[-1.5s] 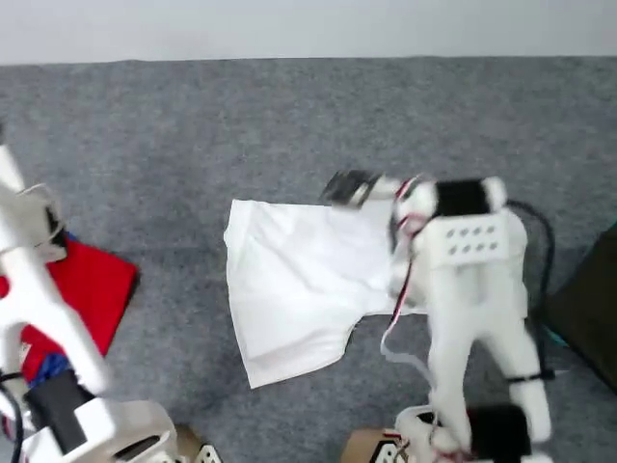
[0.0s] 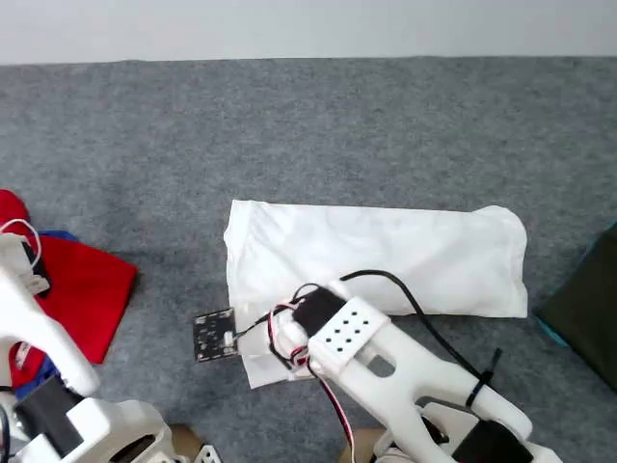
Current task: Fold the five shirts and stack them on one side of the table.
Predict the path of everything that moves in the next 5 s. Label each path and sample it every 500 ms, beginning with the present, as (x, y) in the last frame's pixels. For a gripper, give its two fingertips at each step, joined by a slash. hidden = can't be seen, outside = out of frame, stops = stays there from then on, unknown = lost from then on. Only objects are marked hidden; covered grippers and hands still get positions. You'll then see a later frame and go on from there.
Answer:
left gripper: (35, 289)/(25, 291) (36, 290)/(26, 292) (37, 291)/(27, 293) (37, 291)/(27, 293) (37, 291)/(27, 293) (37, 291)/(27, 293) (37, 291)/(27, 293) (37, 291)/(27, 293) (36, 291)/(27, 293) (39, 290)/(29, 292) (49, 285)/(39, 287)
right gripper: (304, 365)/(319, 349) (292, 349)/(308, 331) (280, 334)/(298, 313) (276, 353)/(294, 334) (292, 357)/(299, 349) (292, 345)/(298, 337) (291, 325)/(298, 318) (295, 283)/(302, 276) (310, 259)/(318, 253) (317, 256)/(327, 250) (319, 270)/(336, 260)

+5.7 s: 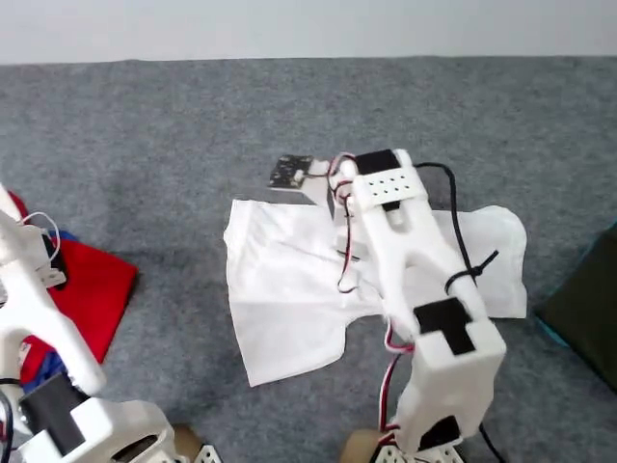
left gripper: (50, 285)/(40, 287) (43, 287)/(34, 288) (33, 291)/(23, 293) stops
right gripper: (347, 259)/(367, 251) (324, 291)/(344, 278) (321, 361)/(340, 343) (316, 371)/(333, 354) (317, 358)/(324, 351) (311, 338)/(318, 332) (318, 303)/(325, 297) (325, 267)/(333, 262) (318, 267)/(335, 256) (296, 313)/(317, 299) (261, 369)/(280, 351)

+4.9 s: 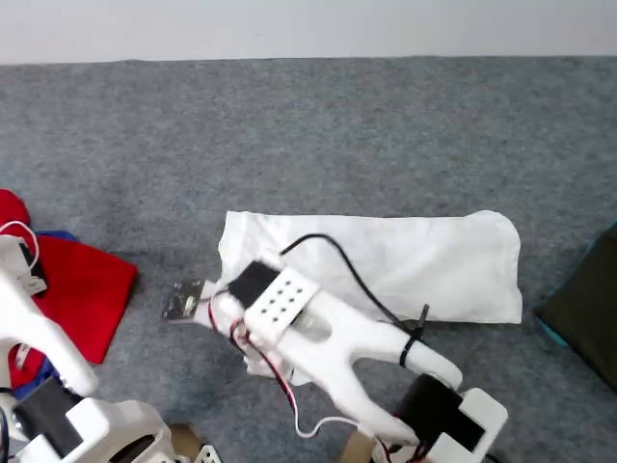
right gripper: (264, 368)/(283, 351) (252, 372)/(268, 355) (251, 372)/(259, 363) (265, 348)/(272, 340) (270, 329)/(280, 320) (270, 312)/(284, 302) (270, 296)/(289, 283) (270, 356)/(289, 340) (270, 389)/(287, 370) (279, 395)/(288, 385) (285, 372)/(292, 365)

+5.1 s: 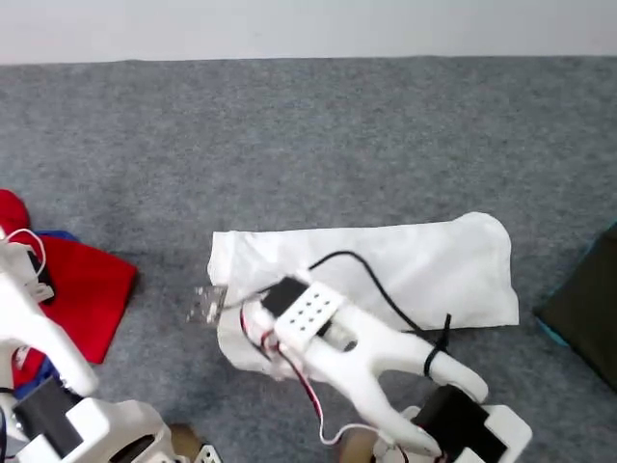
left gripper: (39, 296)/(29, 298) (39, 296)/(29, 298) (39, 296)/(29, 298) (39, 296)/(29, 298) (39, 296)/(29, 298) (39, 296)/(29, 298) (39, 296)/(29, 298) (39, 296)/(29, 298) (39, 296)/(29, 298) (42, 295)/(32, 296) (136, 279)/(126, 278)
right gripper: (286, 367)/(293, 359) (298, 310)/(305, 303) (297, 290)/(307, 284) (294, 288)/(310, 279) (292, 309)/(313, 296) (297, 373)/(316, 355) (302, 394)/(309, 385) (299, 365)/(306, 357) (317, 298)/(325, 292) (312, 282)/(329, 273) (313, 278)/(333, 268)

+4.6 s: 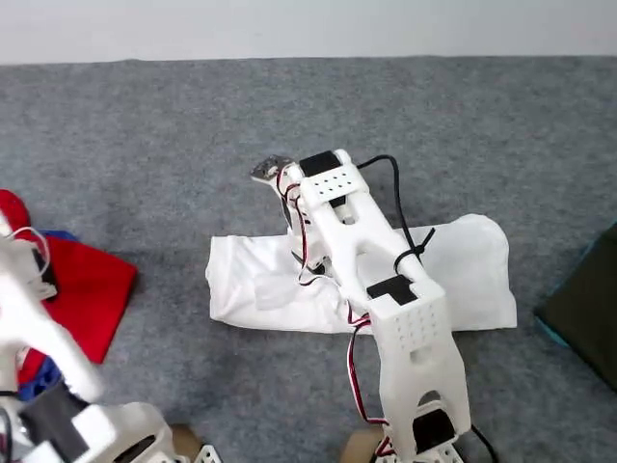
left gripper: (42, 294)/(33, 296) (159, 275)/(149, 273) (226, 291)/(217, 287) (264, 309)/(256, 304) (266, 254)/(258, 249) (281, 270)/(274, 265) (256, 300)/(249, 295) (267, 253)/(260, 248) (280, 270)/(272, 266) (281, 280)/(273, 275) (287, 281)/(280, 276)
right gripper: (310, 279)/(330, 269) (313, 278)/(334, 268) (388, 233)/(409, 229) (501, 220)/(523, 224) (577, 236)/(596, 244) (581, 238)/(601, 246) (581, 238)/(601, 246) (581, 238)/(601, 246) (581, 238)/(601, 246) (581, 240)/(600, 248) (578, 248)/(597, 256)

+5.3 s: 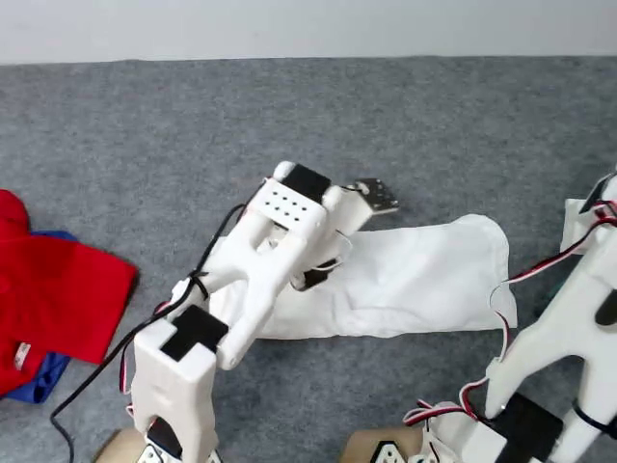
white shirt: (362, 282) (362, 282) (362, 282) (362, 282) (362, 282) (362, 282) (362, 282) (361, 284) (326, 282) (287, 284) (282, 283)
left gripper: (291, 282)/(283, 276) (310, 307)/(304, 300) (299, 274)/(291, 268) (236, 285)/(228, 280) (242, 263)/(233, 258) (211, 271)/(202, 267) (181, 279)/(171, 275) (169, 282)/(159, 279) (154, 282)/(145, 280) (60, 320)/(50, 322) (38, 333)/(28, 336)
right gripper: (577, 253)/(596, 260) (577, 253)/(596, 260) (578, 256)/(598, 263) (551, 270)/(573, 276) (521, 279)/(543, 286) (492, 282)/(519, 290) (464, 286)/(495, 294) (453, 291)/(467, 294) (406, 257)/(415, 255) (299, 287)/(307, 282) (249, 291)/(257, 285)

